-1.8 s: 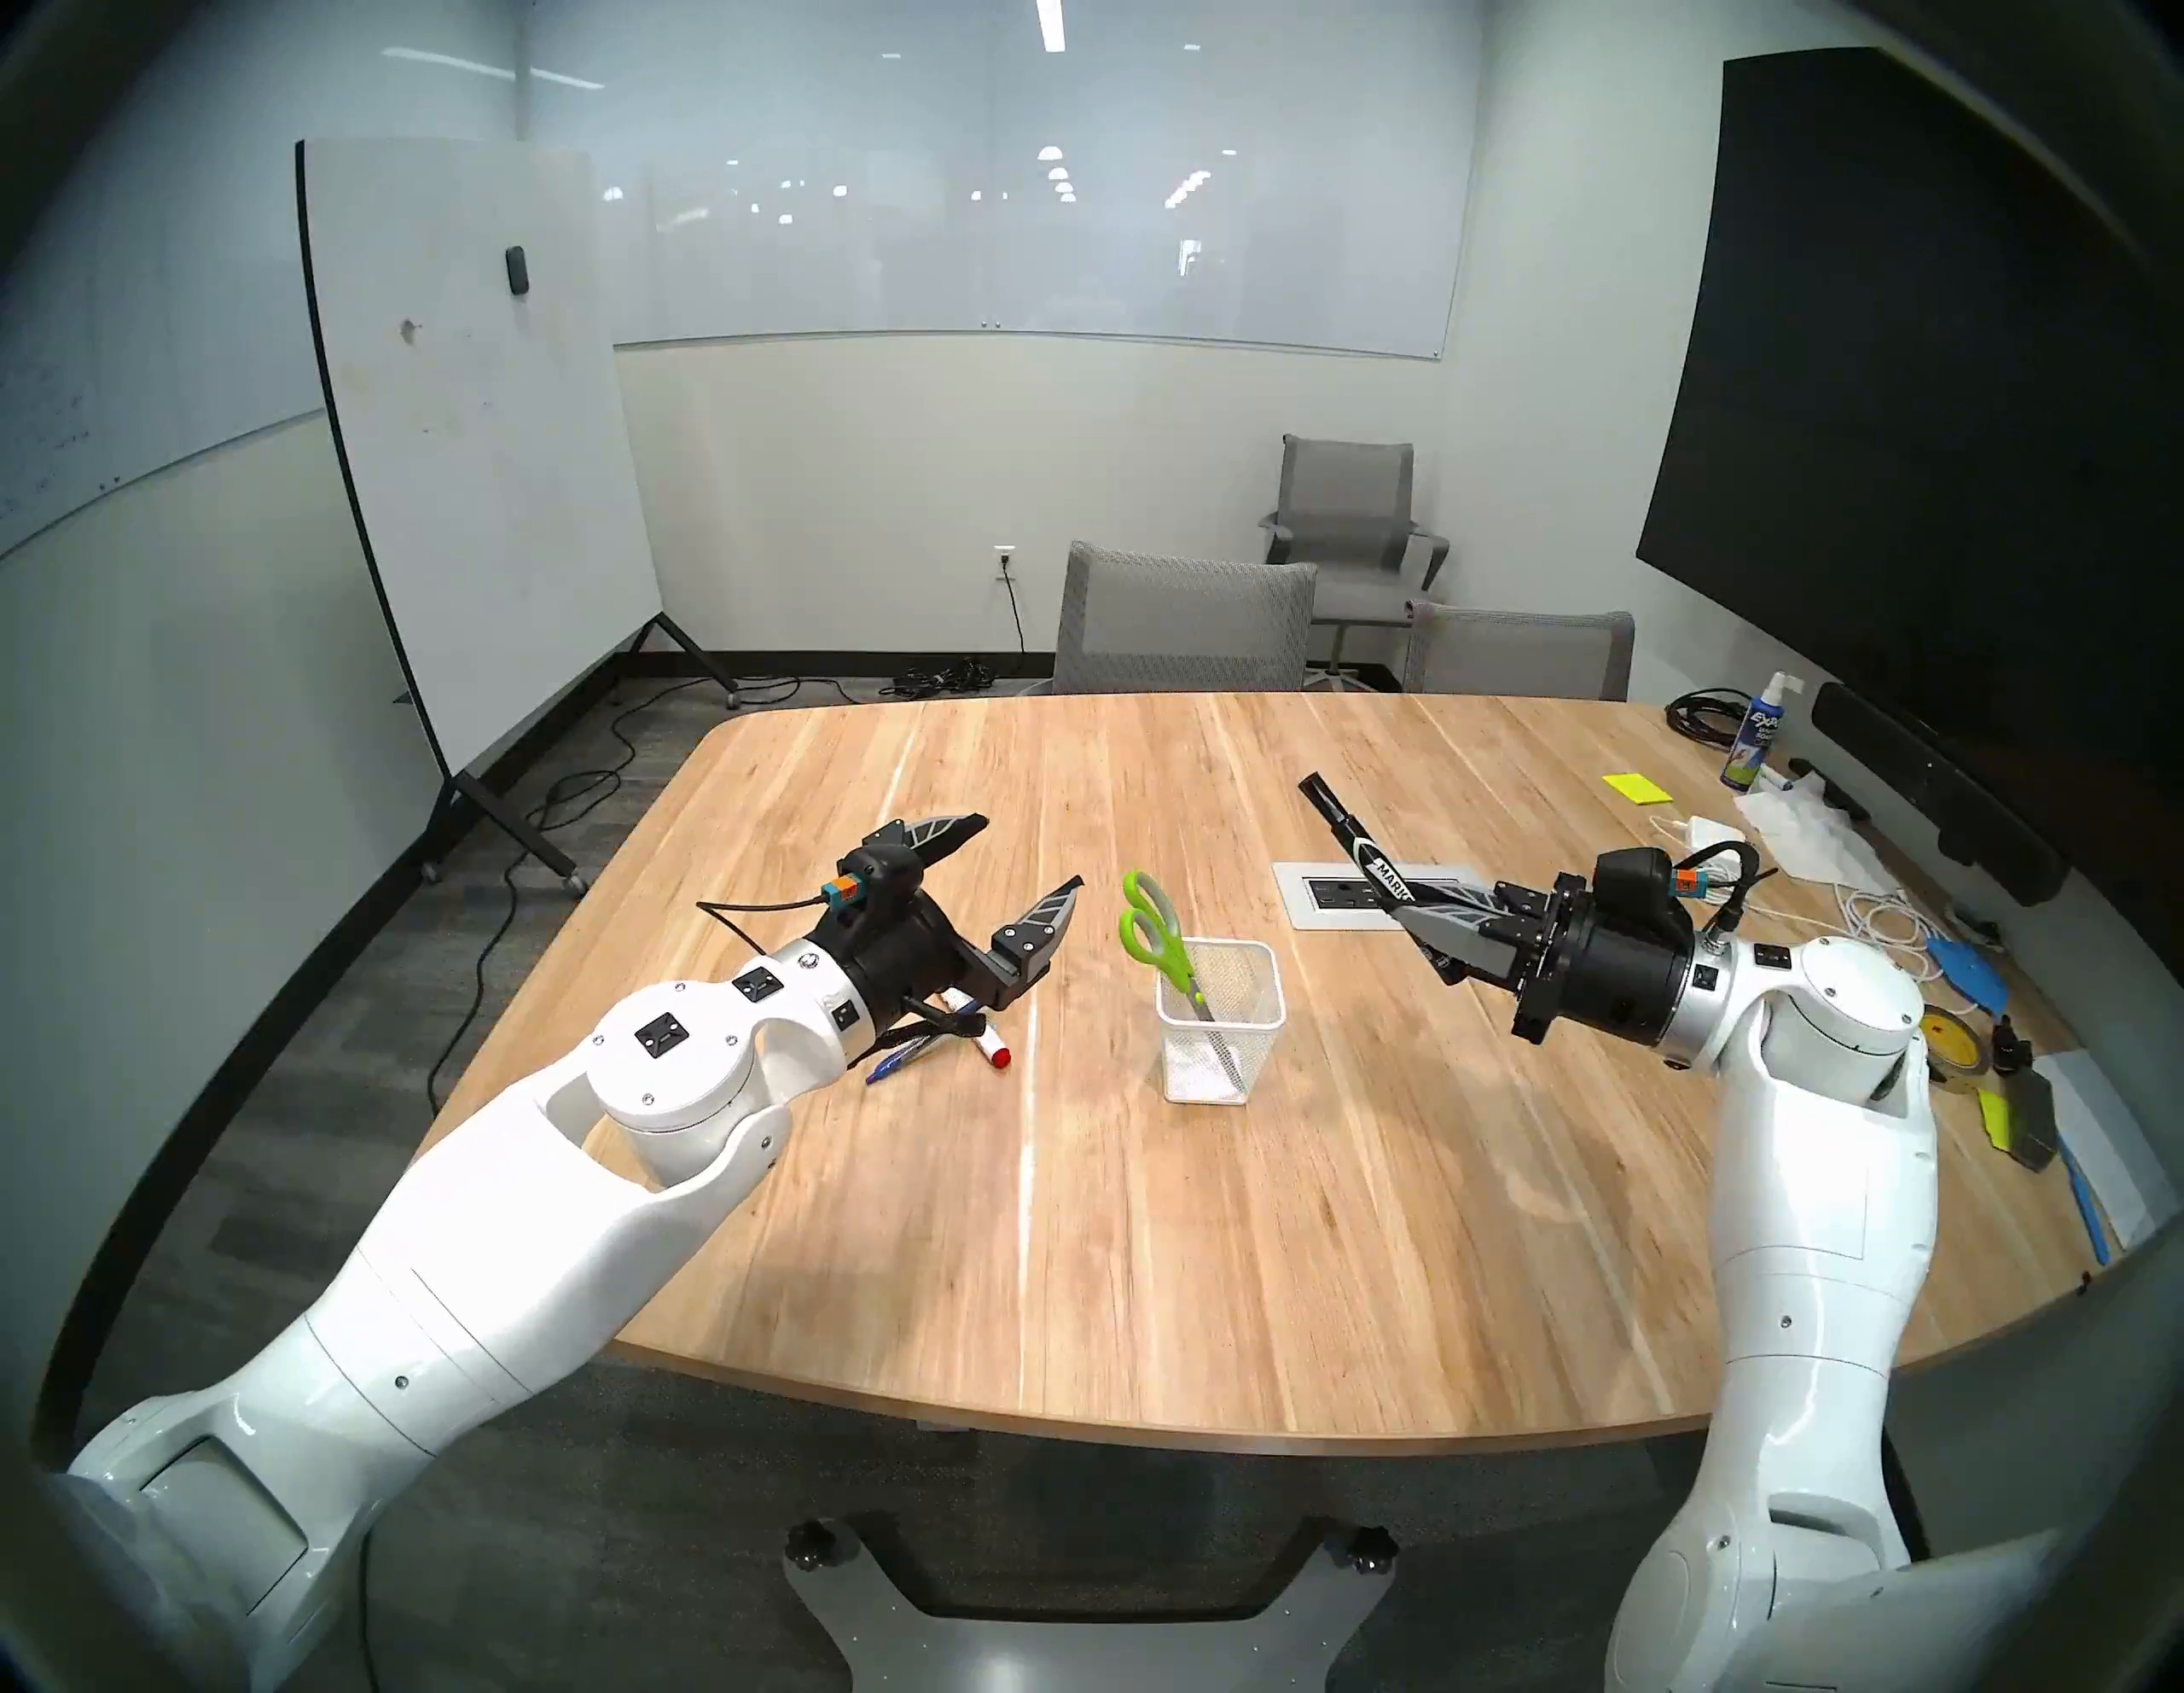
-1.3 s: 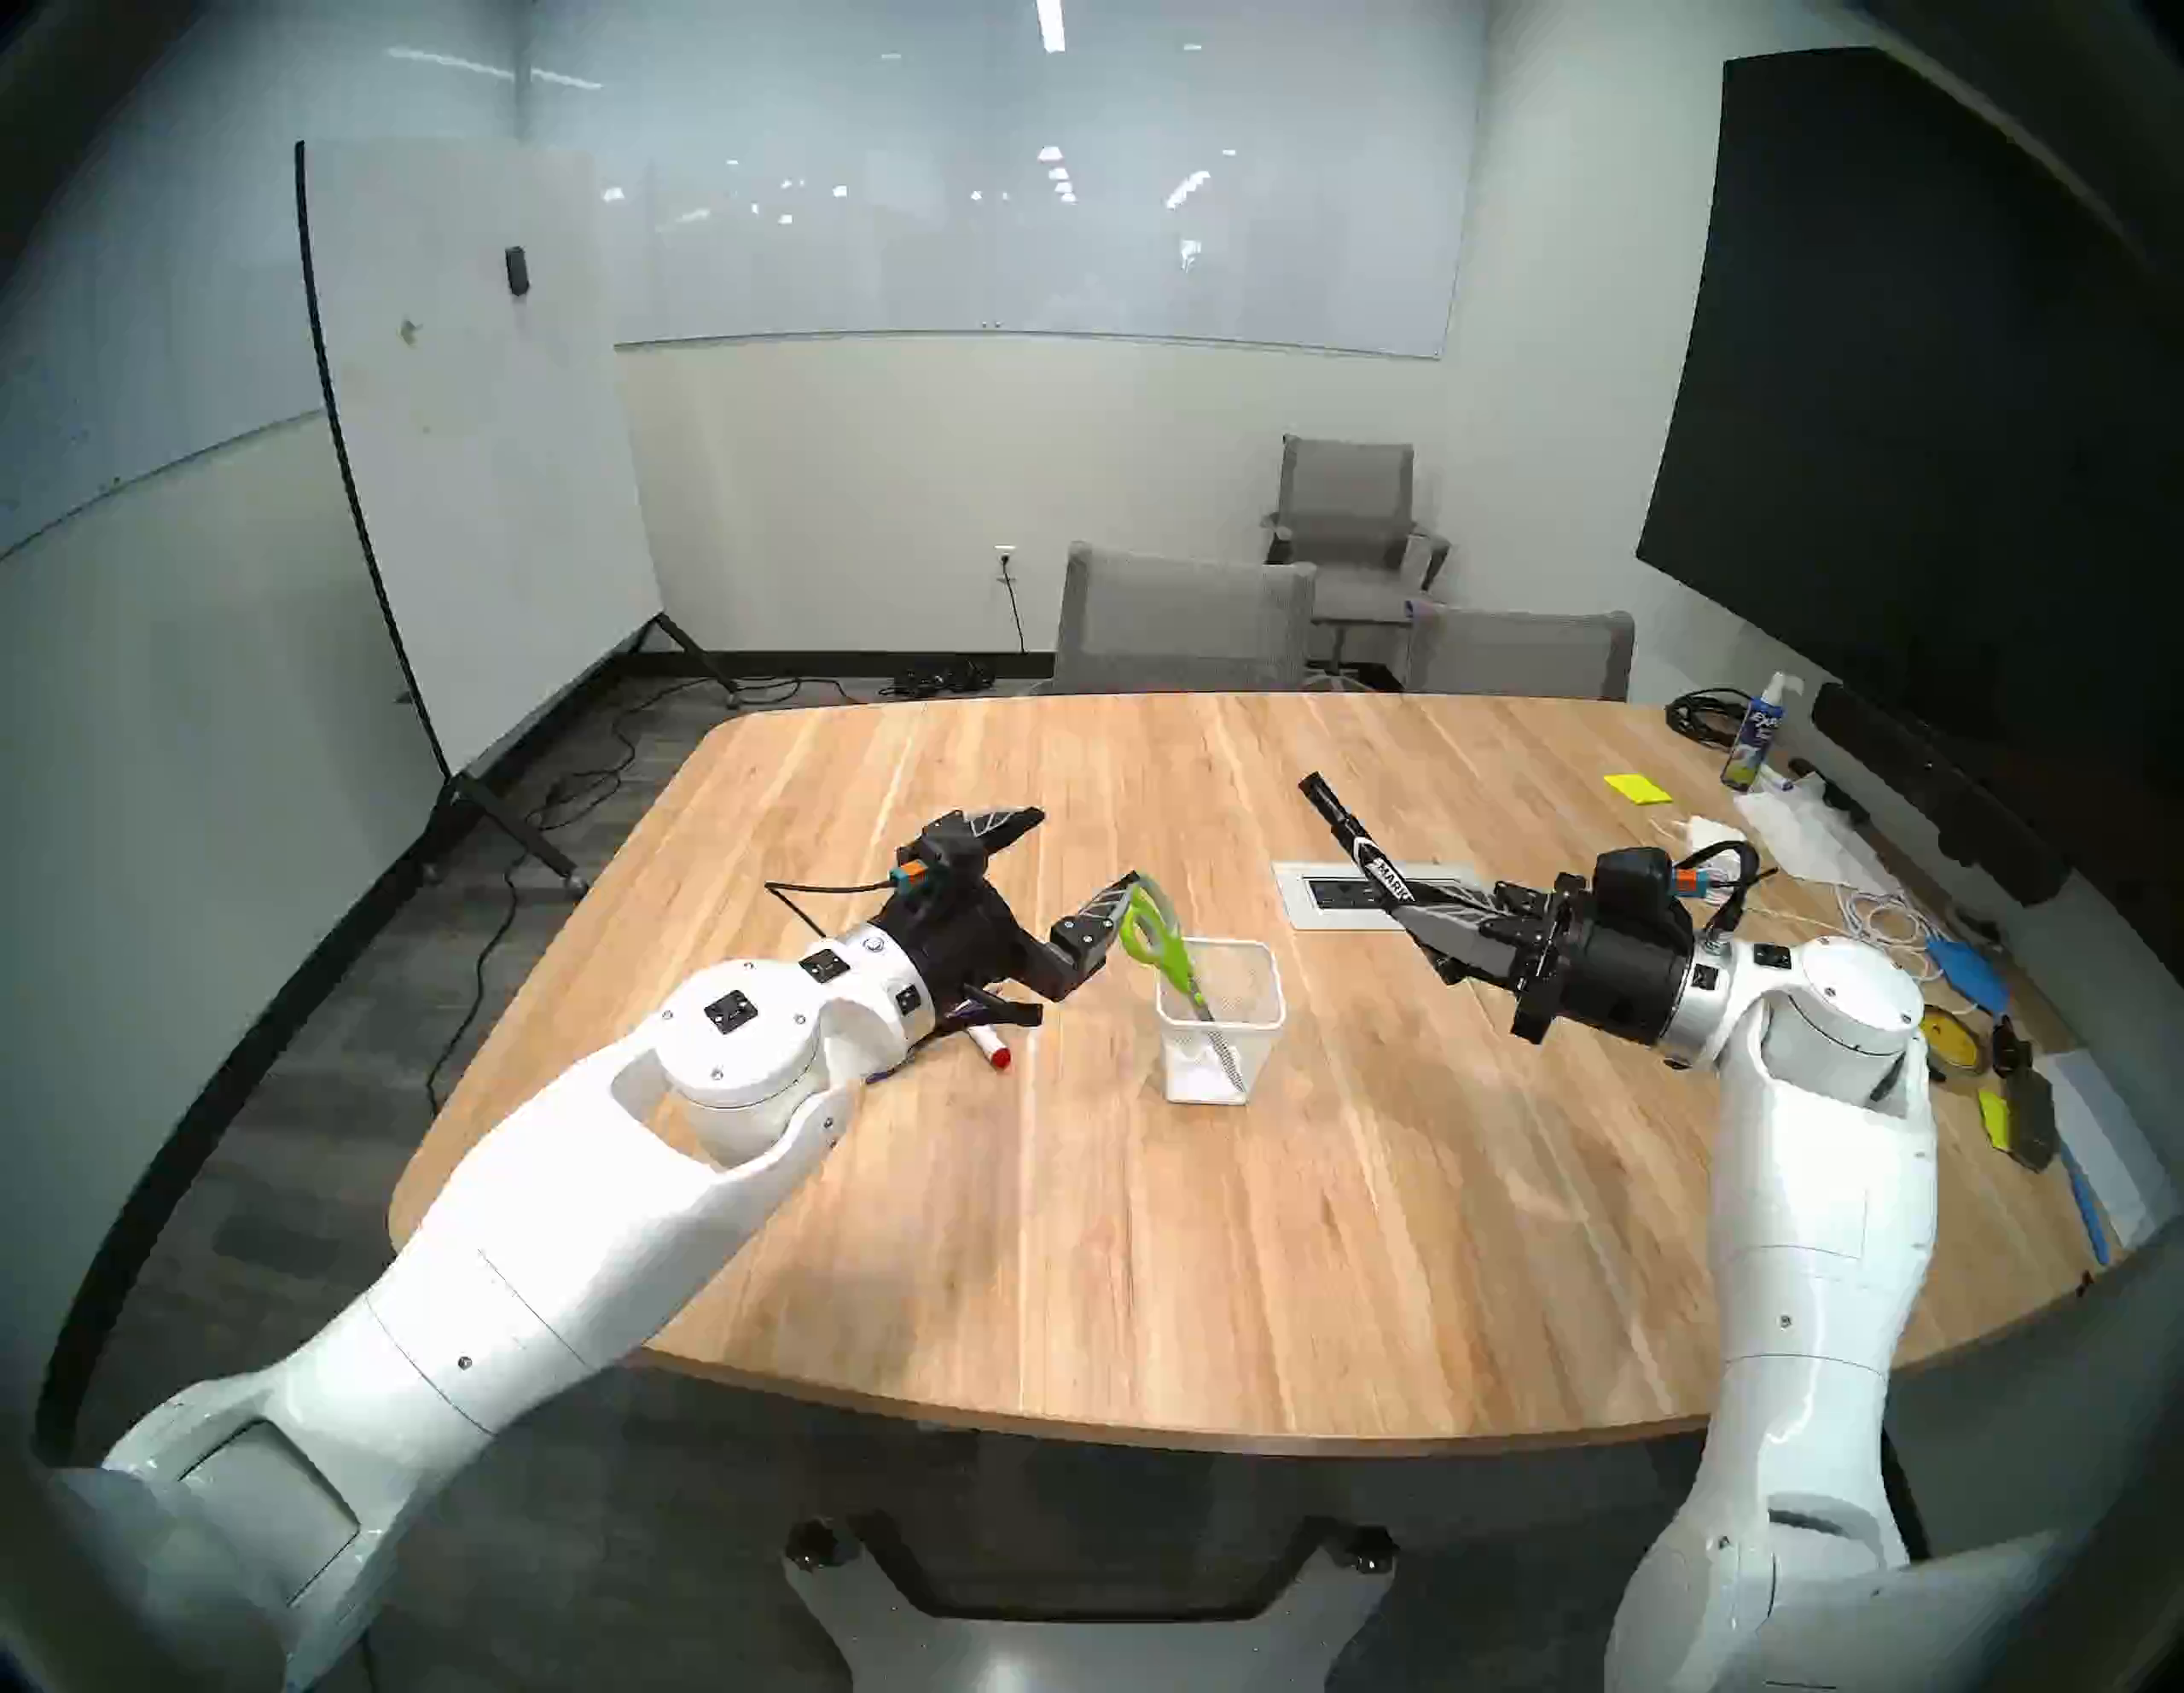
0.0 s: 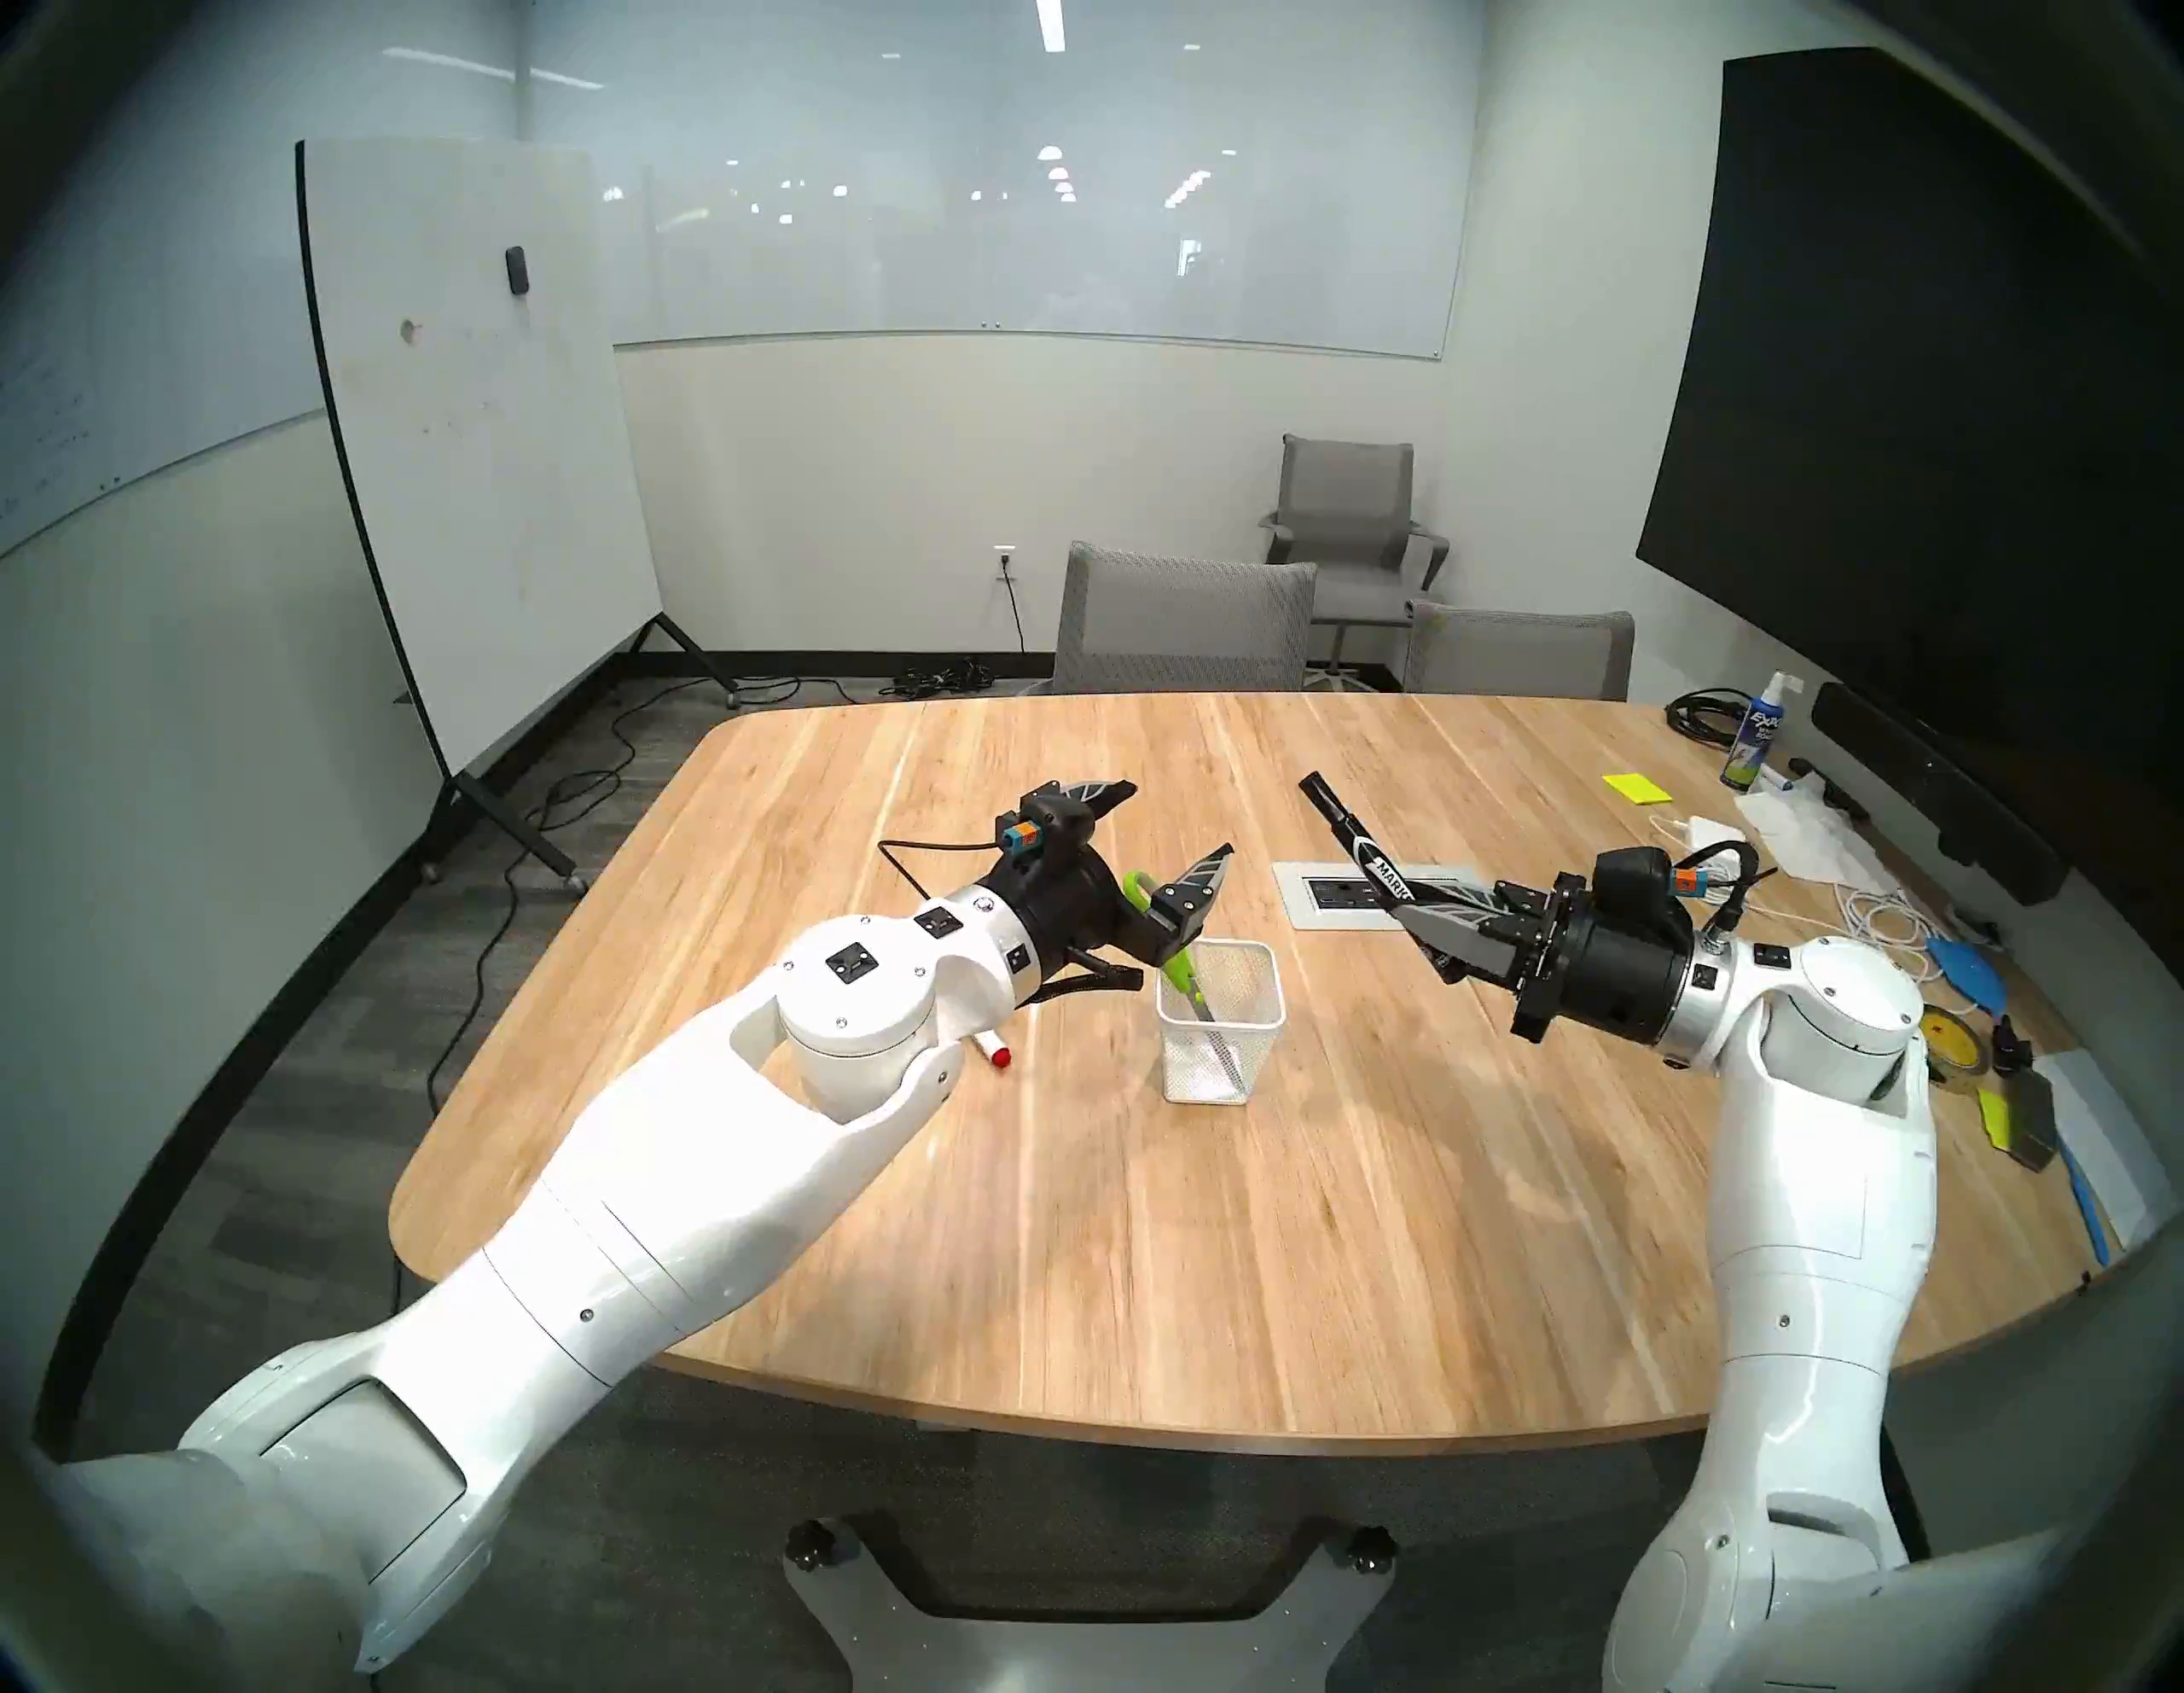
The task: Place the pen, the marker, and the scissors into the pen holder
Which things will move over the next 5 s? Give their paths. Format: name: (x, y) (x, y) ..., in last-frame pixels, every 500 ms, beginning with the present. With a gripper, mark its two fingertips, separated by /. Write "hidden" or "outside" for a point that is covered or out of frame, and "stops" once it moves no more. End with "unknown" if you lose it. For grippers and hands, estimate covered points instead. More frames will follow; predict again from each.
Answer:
robot's left gripper: (1142, 783)/(1229, 839) (1169, 783)/(1255, 838) (1189, 770)/(1274, 825) (1205, 750)/(1291, 805) (1227, 740)/(1313, 795) (1245, 721)/(1333, 778) (1273, 719)/(1361, 778) (1290, 712)/(1378, 772) (1302, 706)/(1391, 768) (1324, 702)/(1412, 766) (1339, 702)/(1428, 767)

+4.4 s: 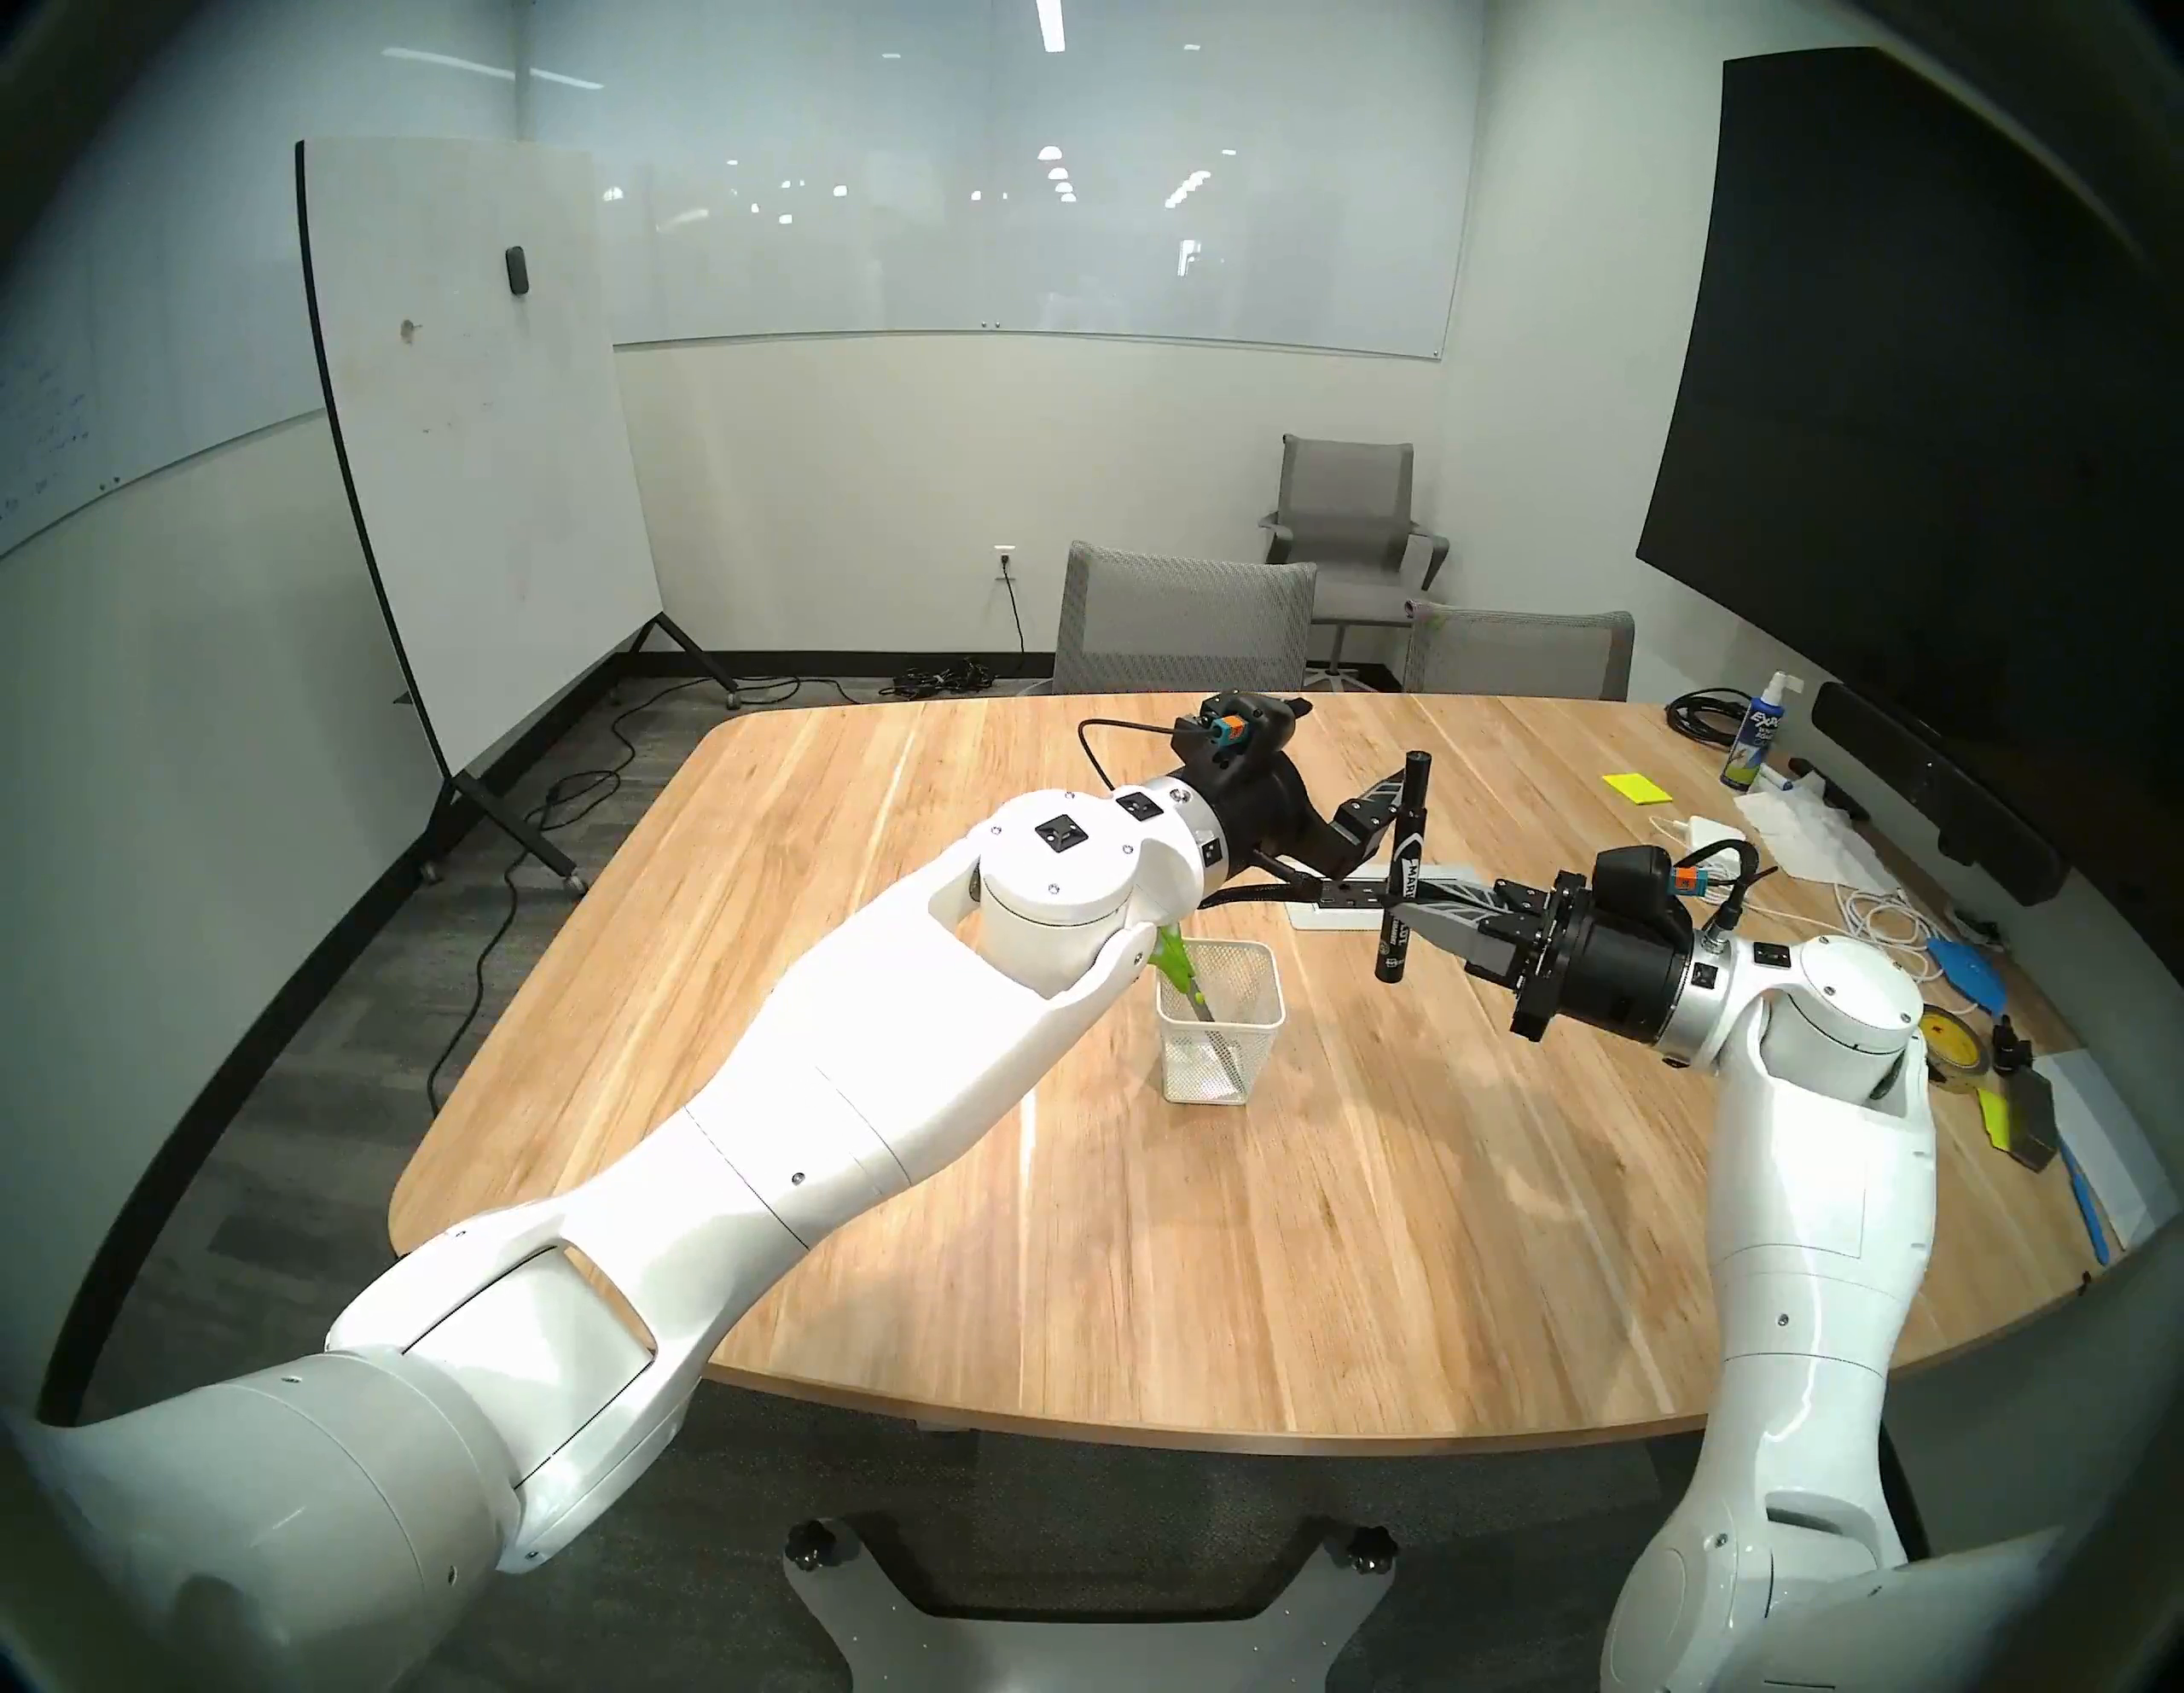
robot's left gripper: (1320, 703)/(1409, 766) (1337, 702)/(1425, 767) (1288, 707)/(1377, 767) (1148, 724)/(1236, 776) (996, 743)/(1087, 791) (835, 757)/(932, 795) (736, 806)/(834, 837) (719, 819)/(816, 852) stops

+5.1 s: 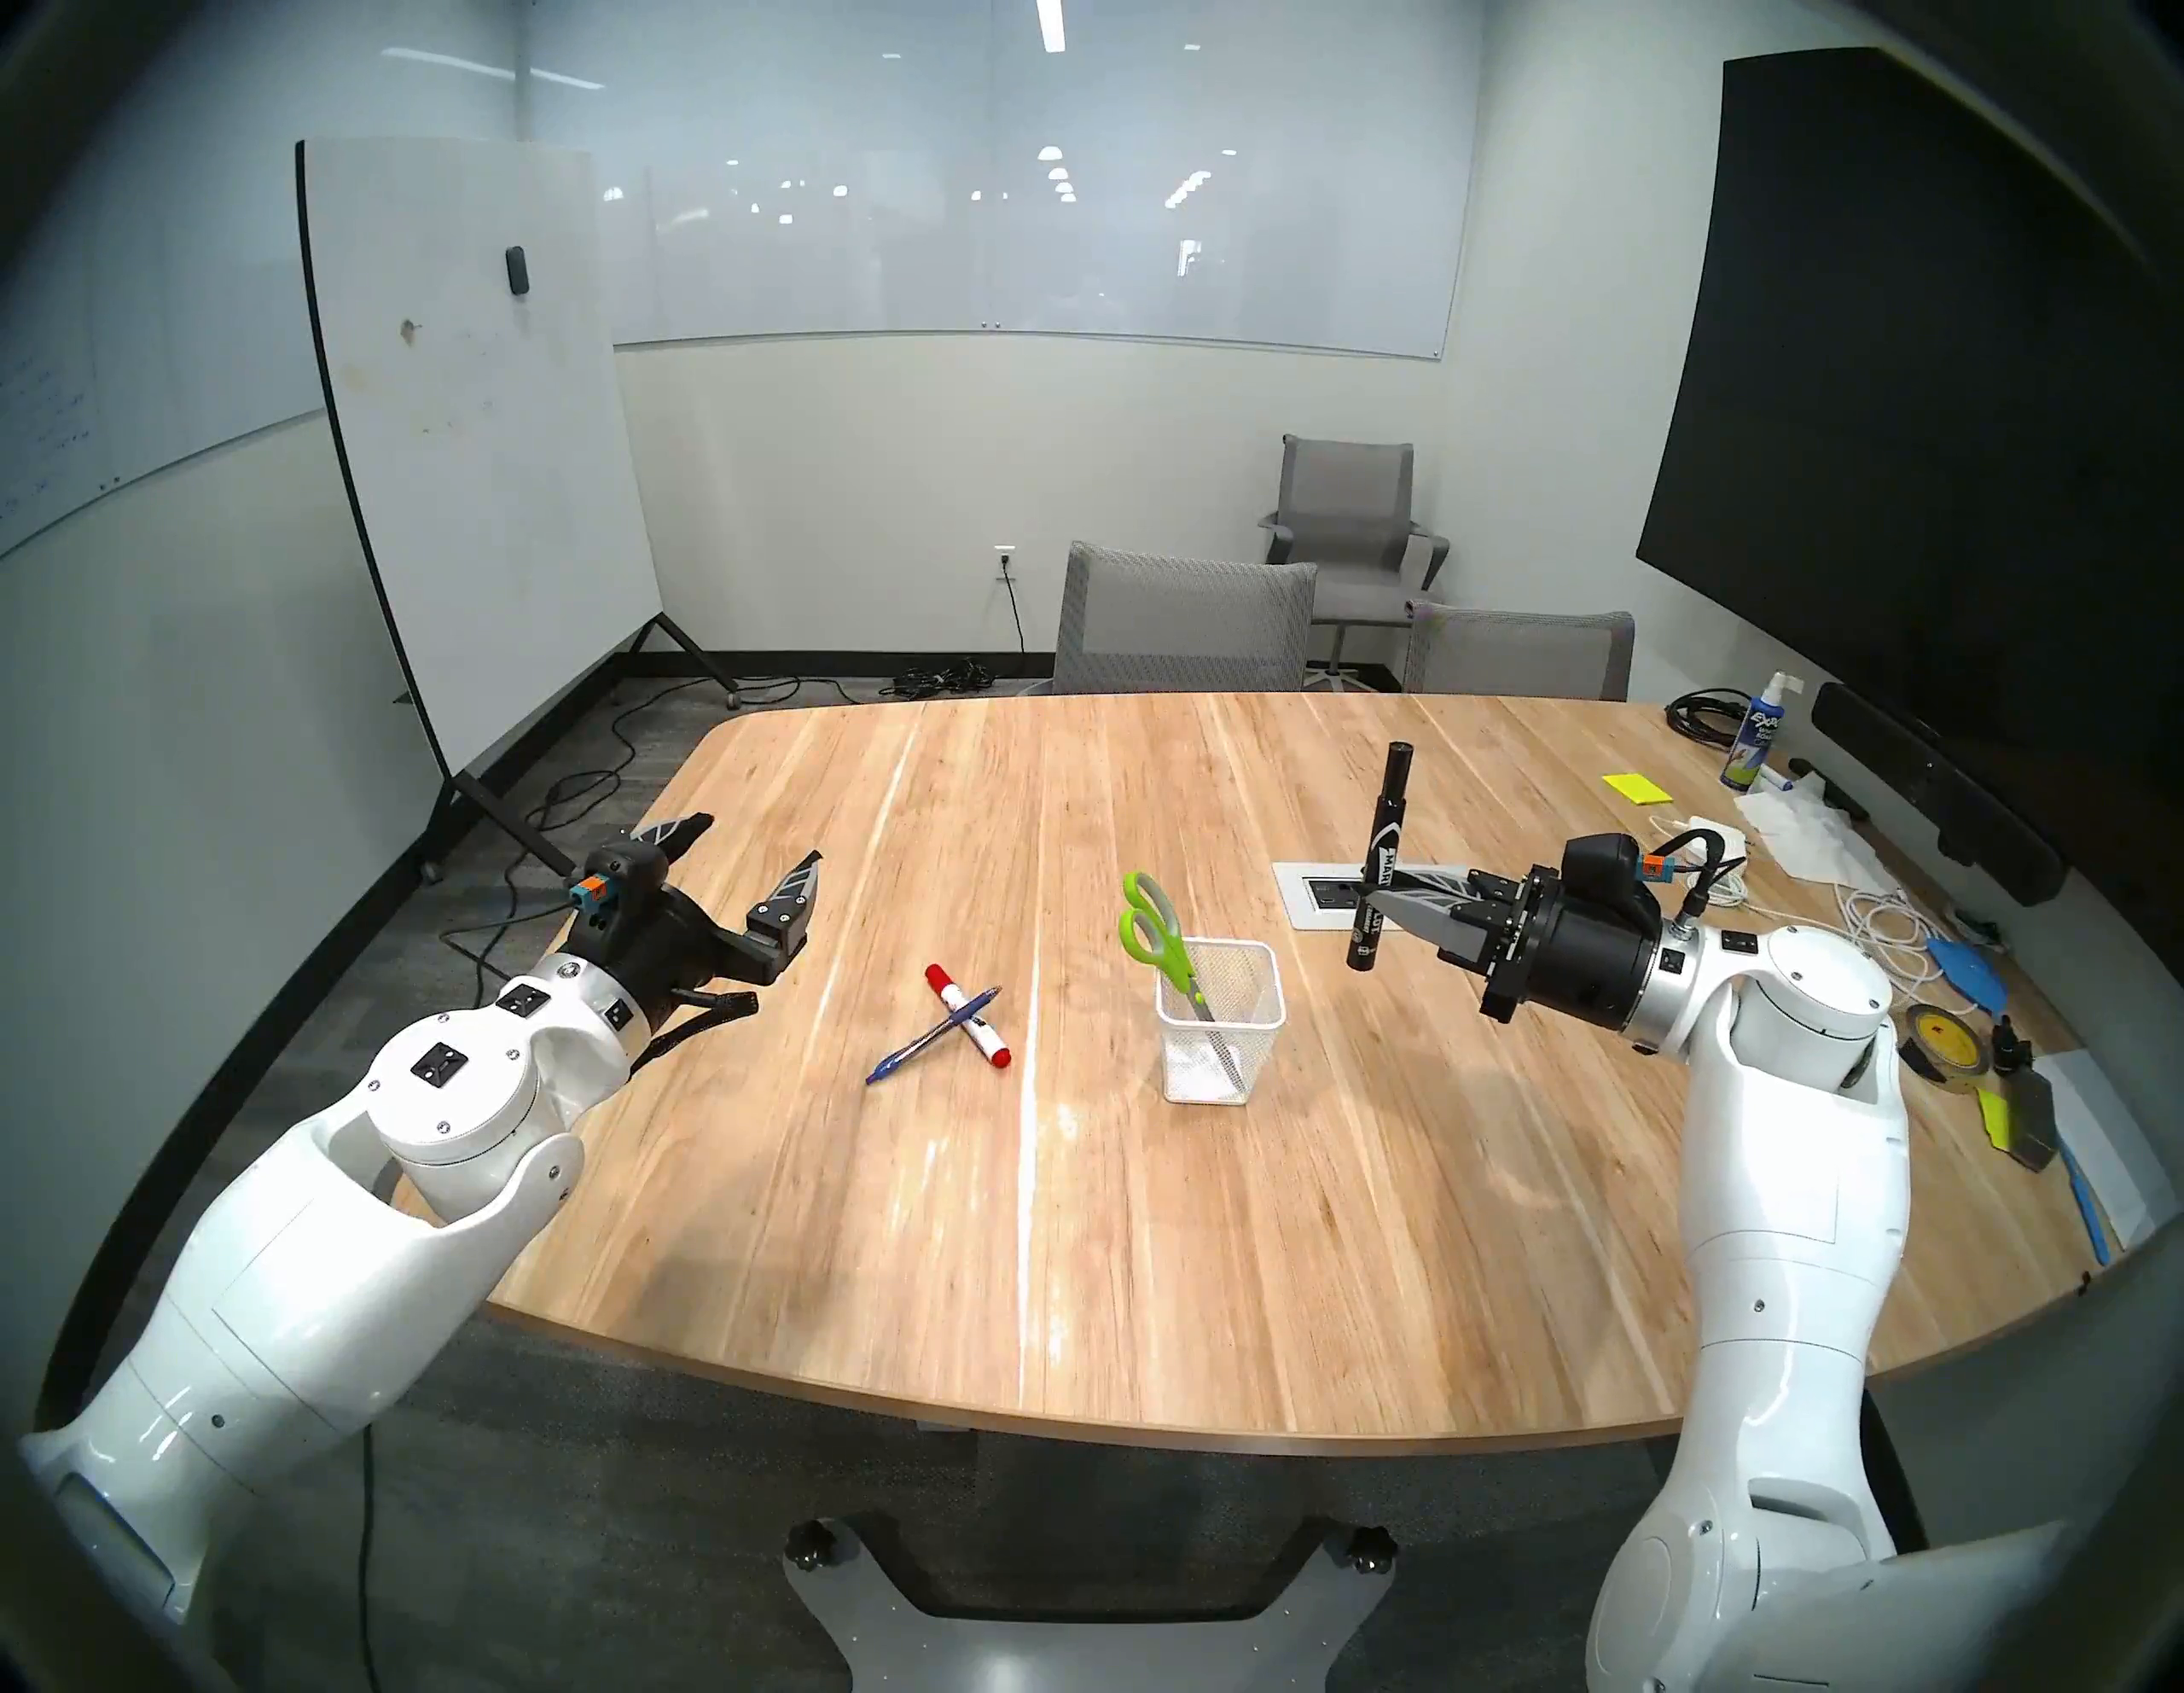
black marker: (1382, 857) (1344, 853) (1324, 846) (1299, 869) (1277, 891) (1262, 908) (1248, 923) (1238, 939) (1231, 963) (1225, 993) (1211, 1014)
robot's right gripper: (1367, 881)/(1363, 888) (1335, 878)/(1331, 884) (1316, 873)/(1312, 878) (1296, 888)/(1292, 893) (1271, 913)/(1267, 918) (1256, 929)/(1251, 934) (1244, 946)/(1239, 950) (1233, 967)/(1228, 972) (1233, 985)/(1228, 990) (1233, 983)/(1228, 988) (1249, 961)/(1204, 1002)

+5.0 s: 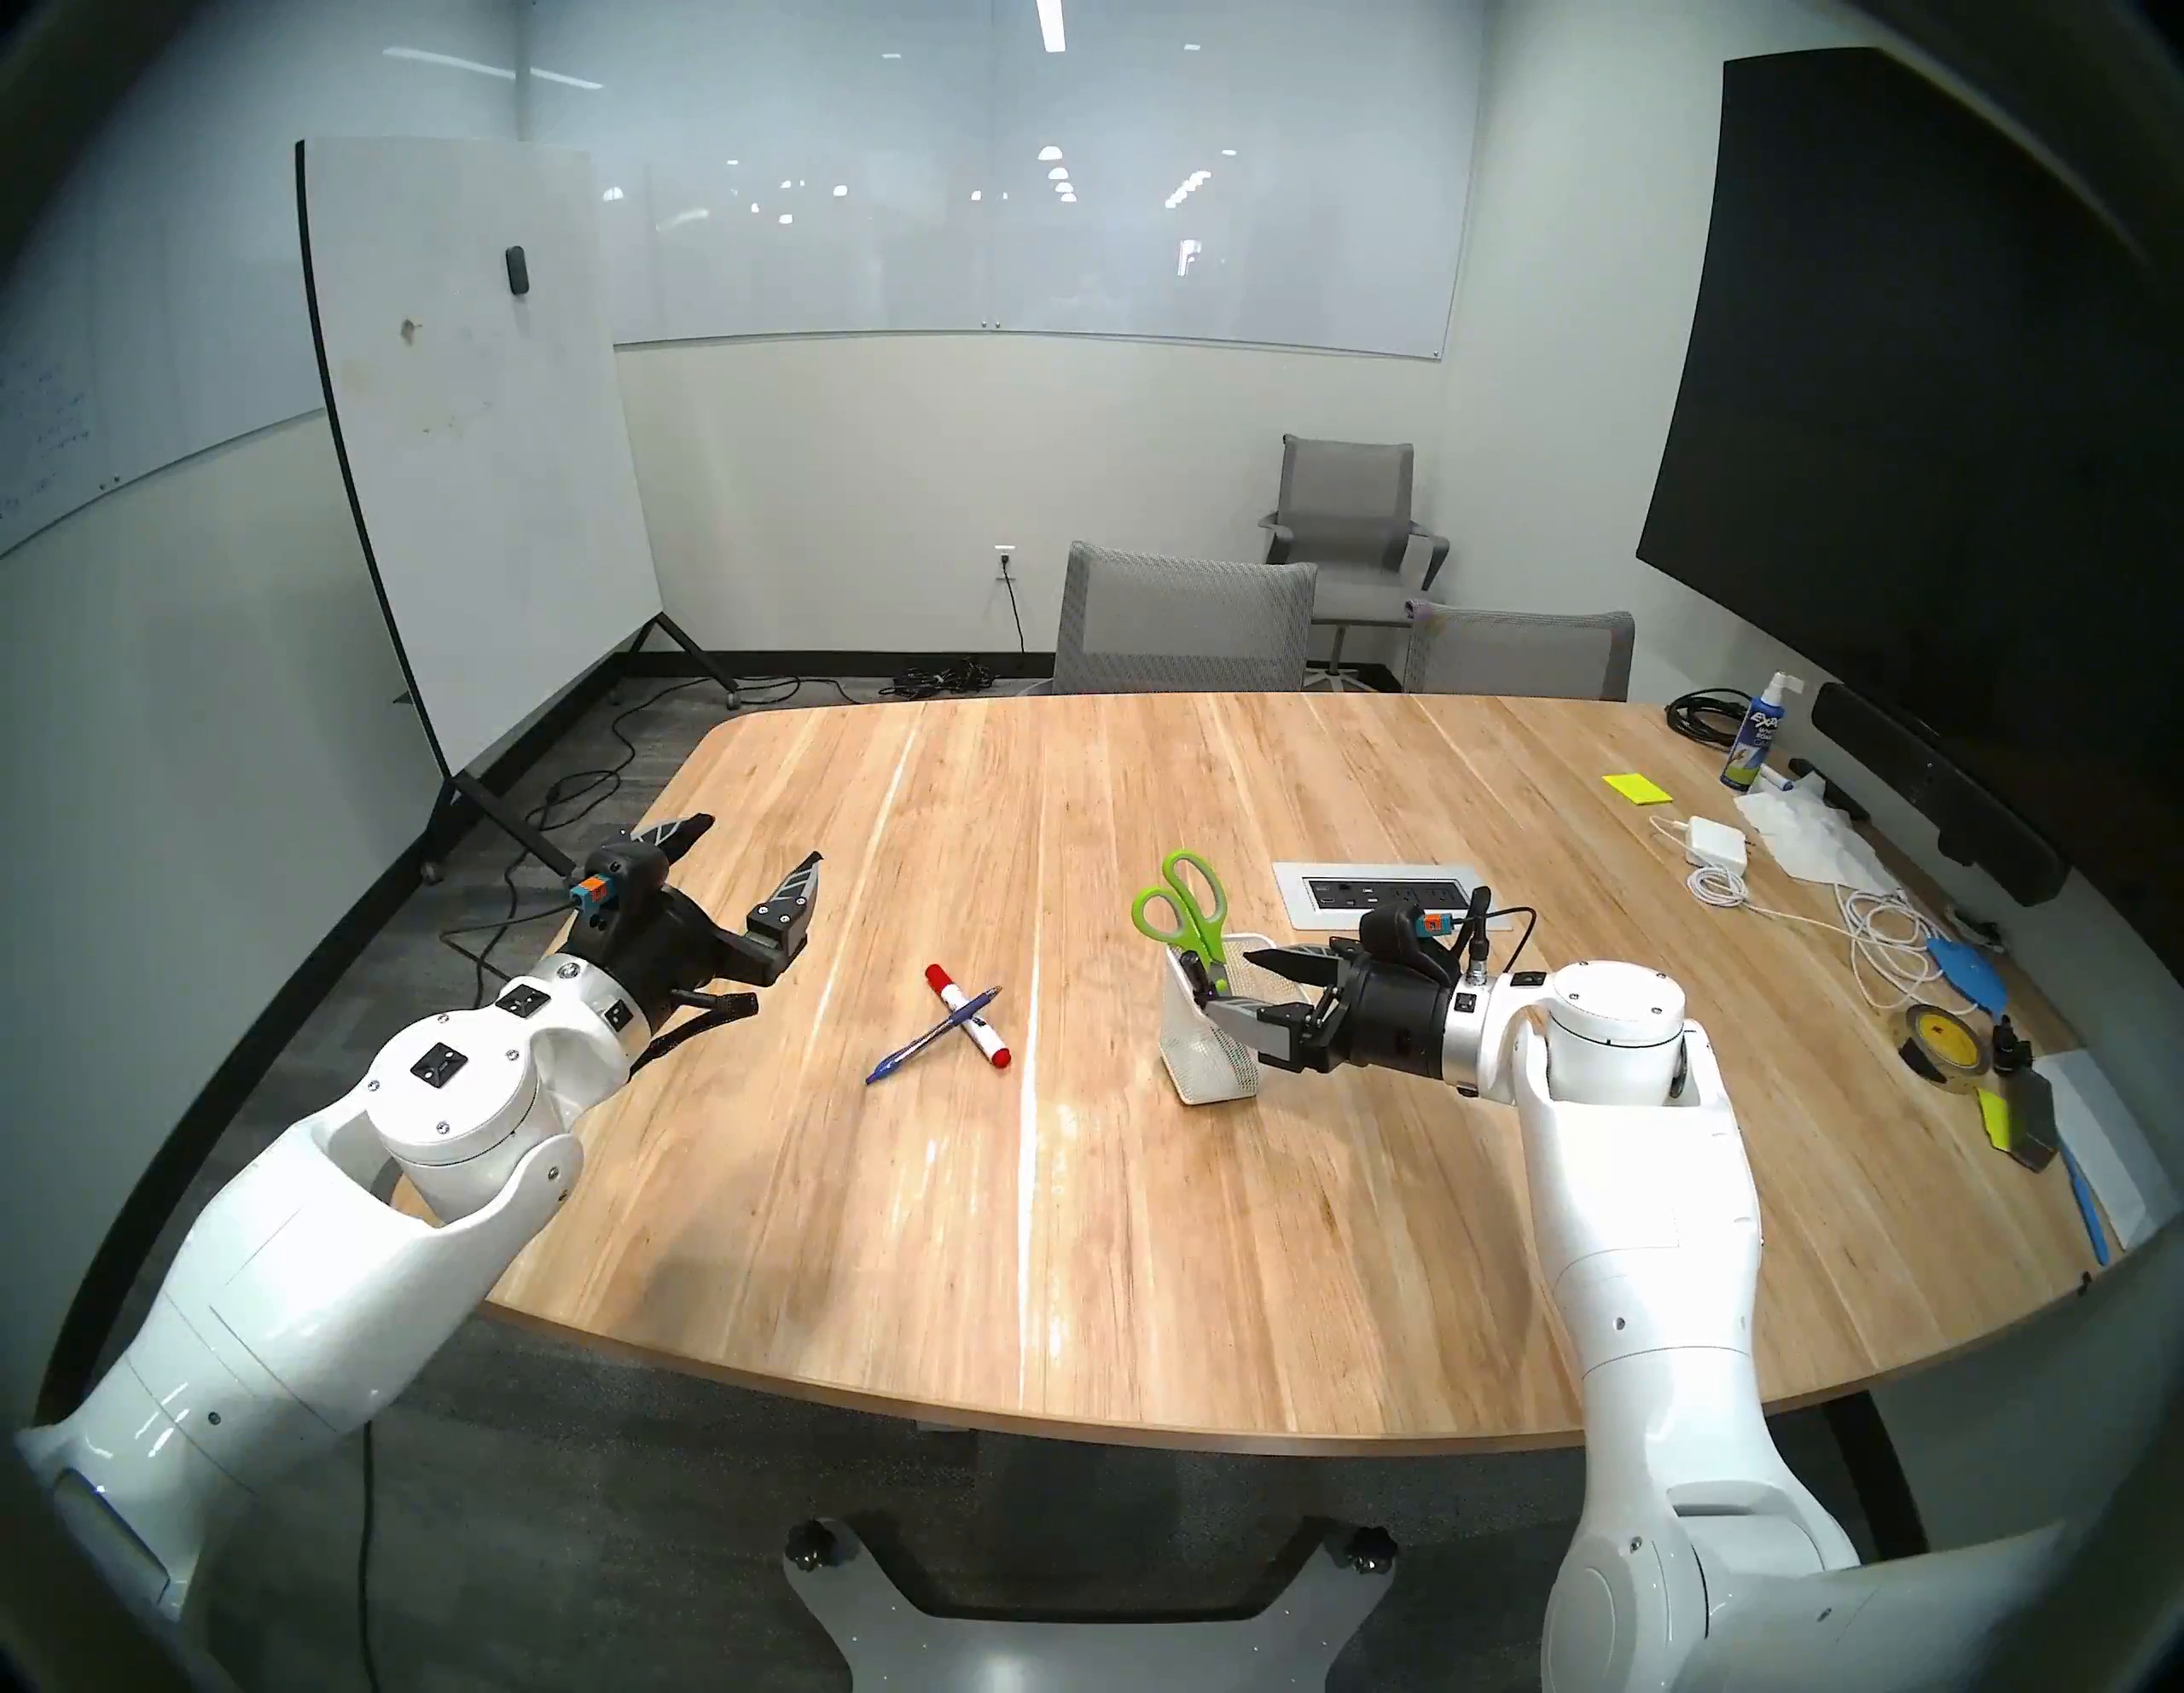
robot's right gripper: (1249, 961)/(1204, 1002) (1255, 941)/(1209, 982) (1308, 914)/(1263, 956) (1380, 885)/(1335, 928) (1429, 844)/(1385, 893) (1471, 844)/(1429, 890) (1497, 861)/(1457, 911) stops

